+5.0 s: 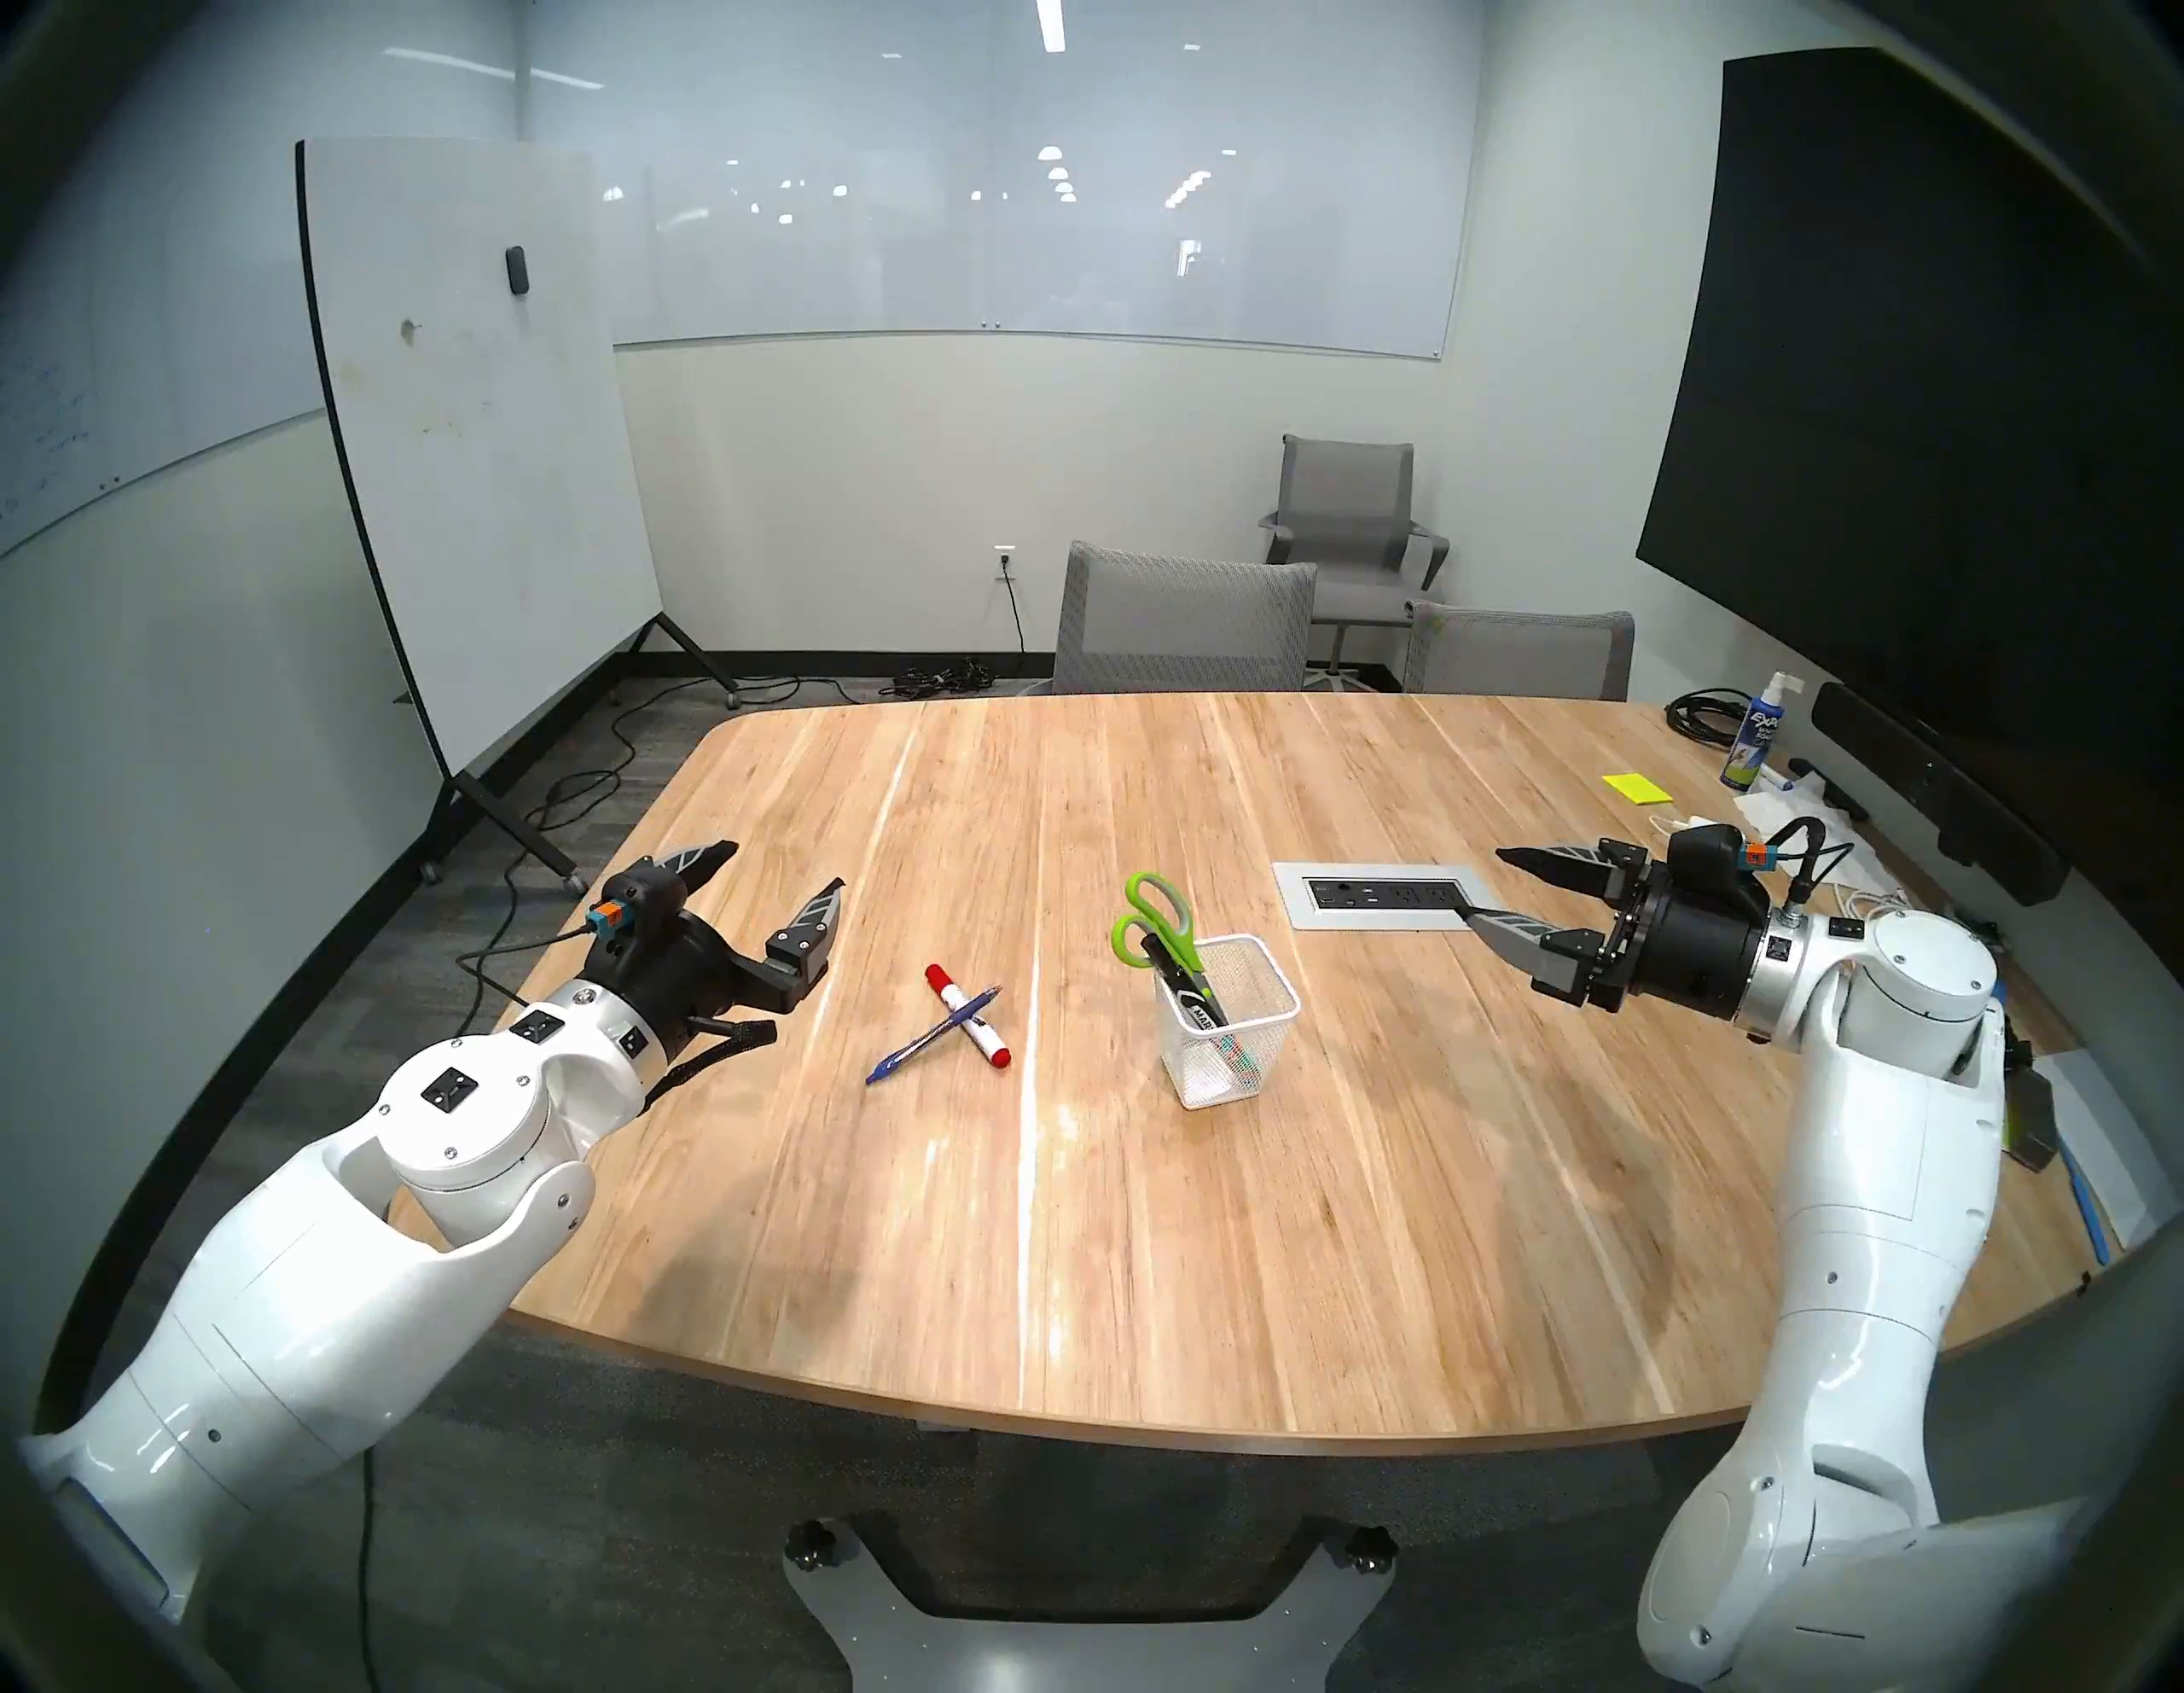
robot's left gripper: (740, 842)/(836, 876) (770, 886)/(865, 926) (784, 932)/(873, 971) (780, 949)/(863, 983) (809, 962)/(887, 1002) (803, 969)/(878, 1010) (833, 981)/(906, 1021) (866, 998)/(935, 1038) (873, 1000)/(940, 1040) (879, 1004)/(944, 1043) (897, 991)/(962, 1032)

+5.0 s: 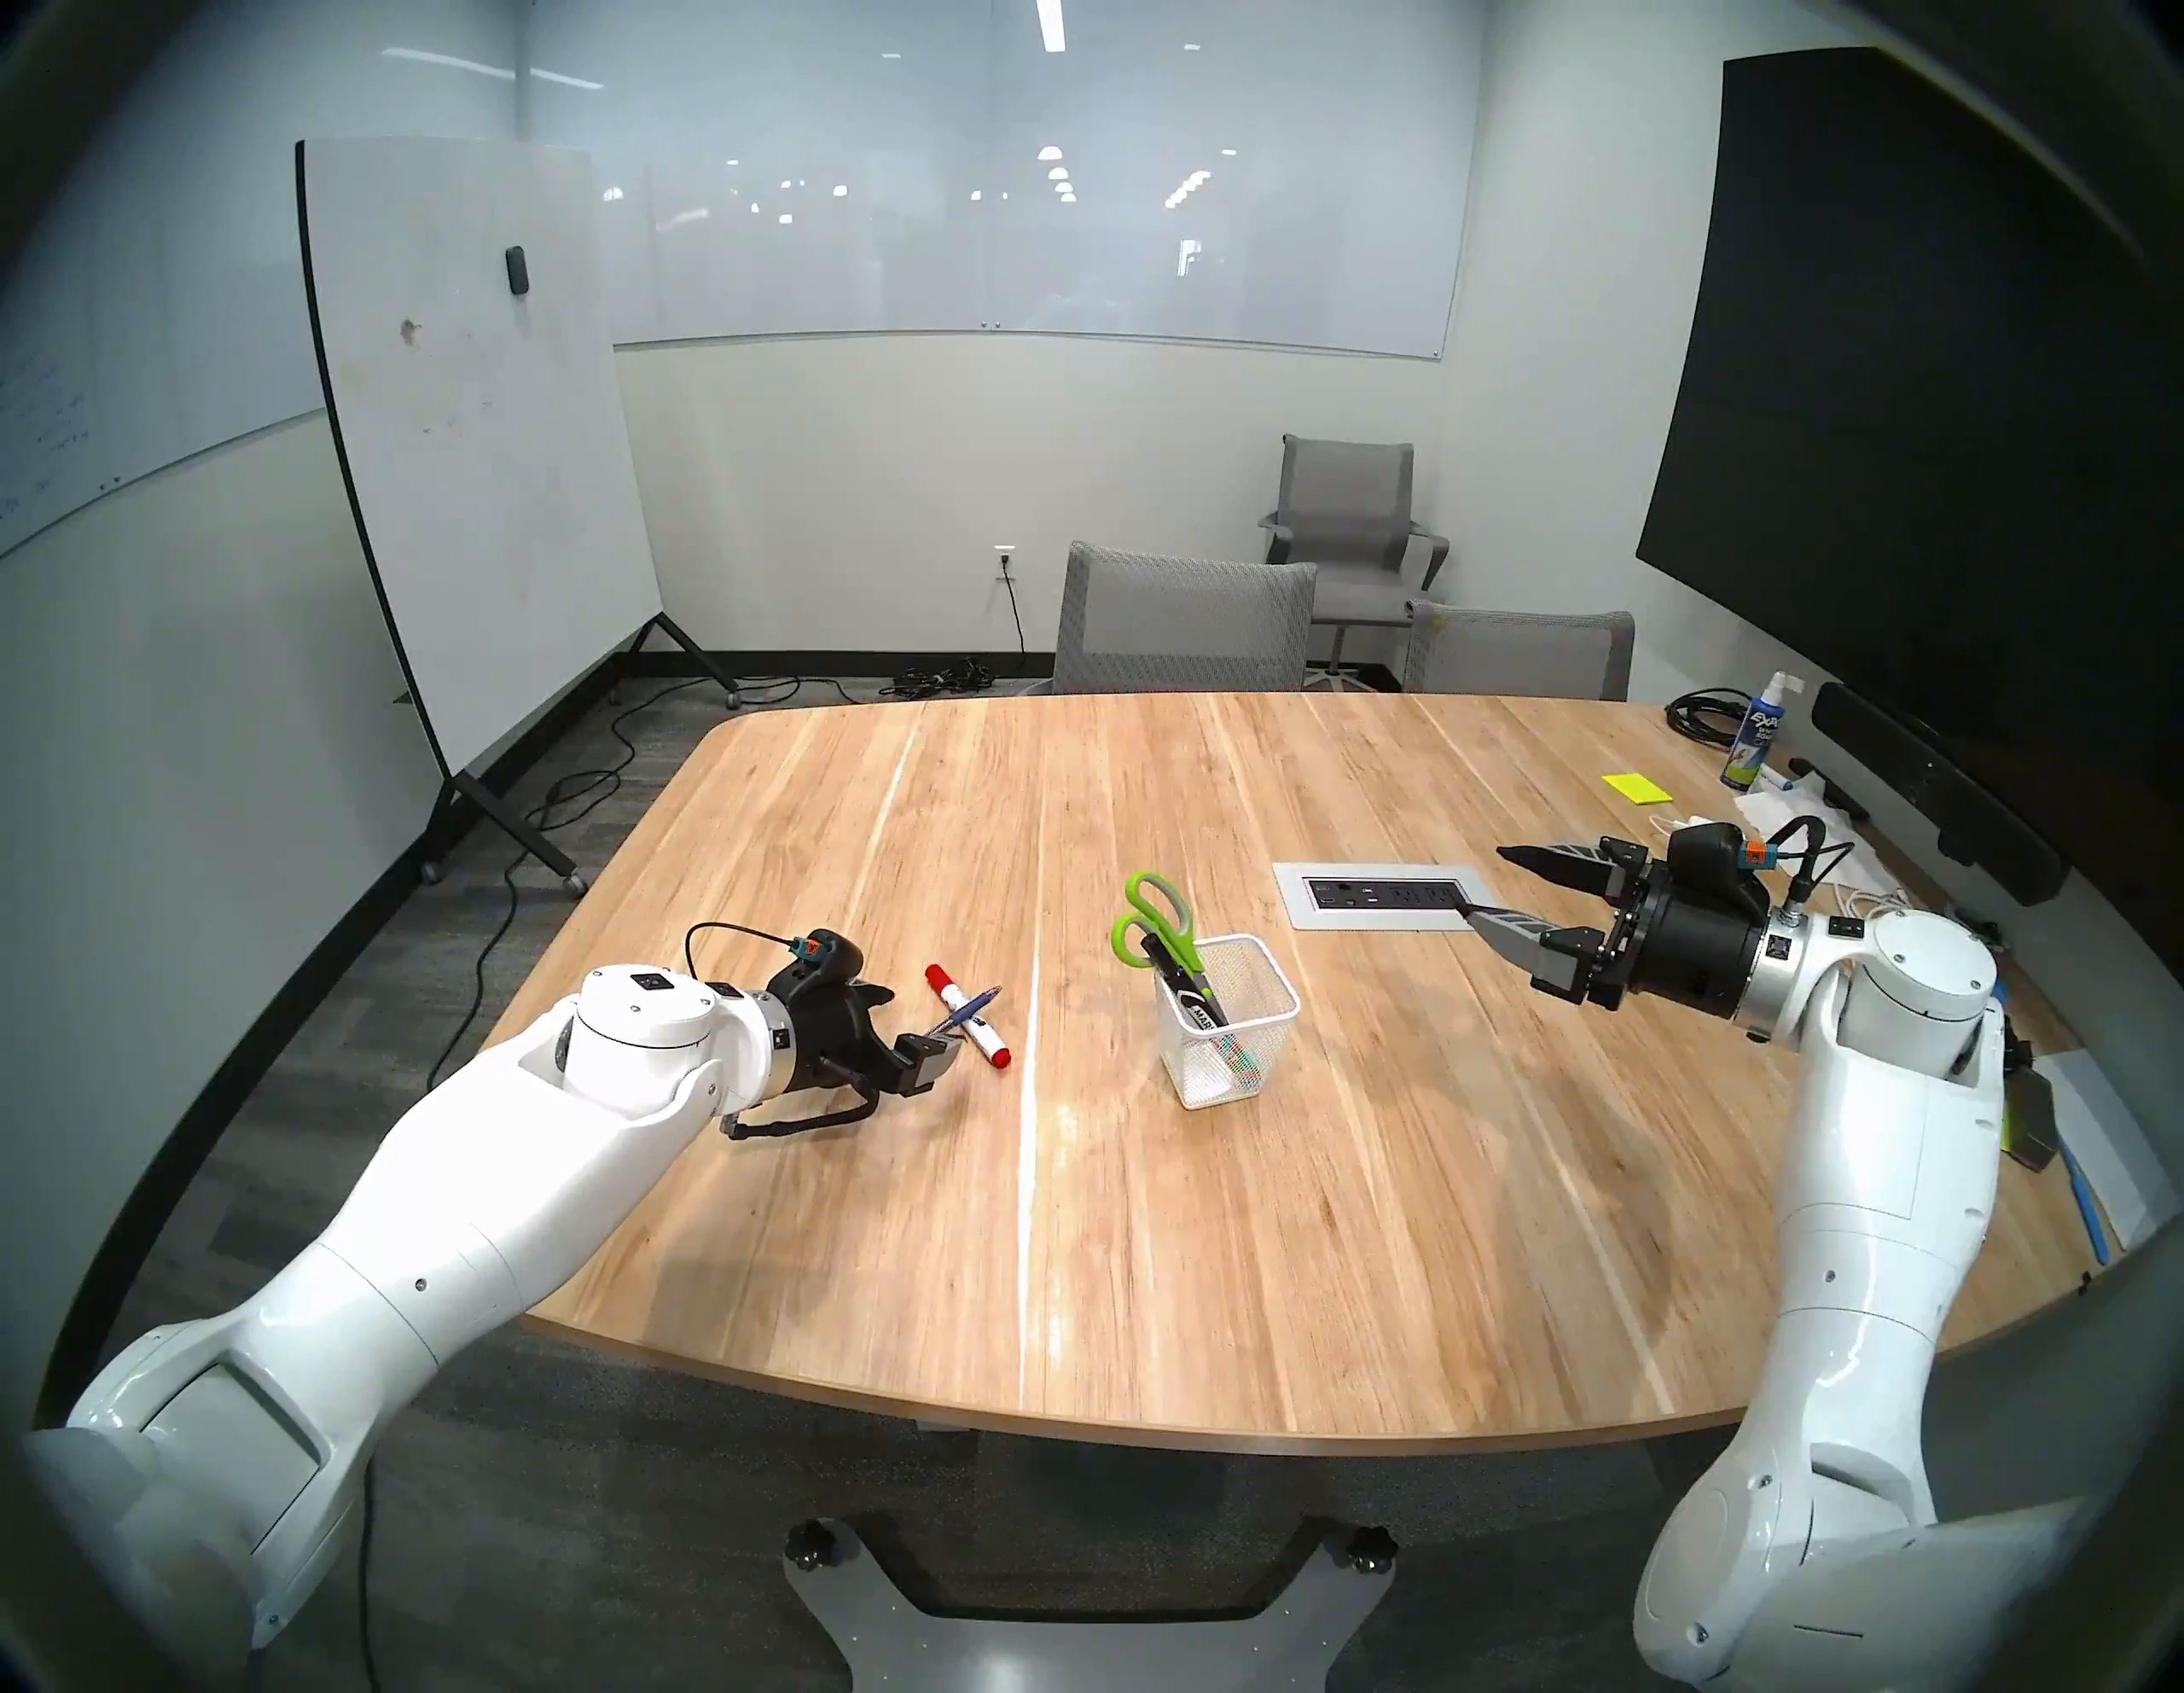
blue pen: (932, 1034) (932, 1034) (932, 1034) (932, 1034) (932, 1034) (932, 1034) (932, 1034) (940, 1034) (935, 1032) (918, 992) (895, 926)
robot's left gripper: (897, 991)/(962, 1032) (909, 978)/(973, 1019) (927, 971)/(990, 1012) (932, 979)/(995, 1019) (936, 981)/(999, 1021) (943, 977)/(1006, 1017) (955, 974)/(1017, 1015) (959, 982)/(1018, 1019) (987, 995)/(992, 999) (972, 967)/(977, 971) (952, 908)/(958, 911)

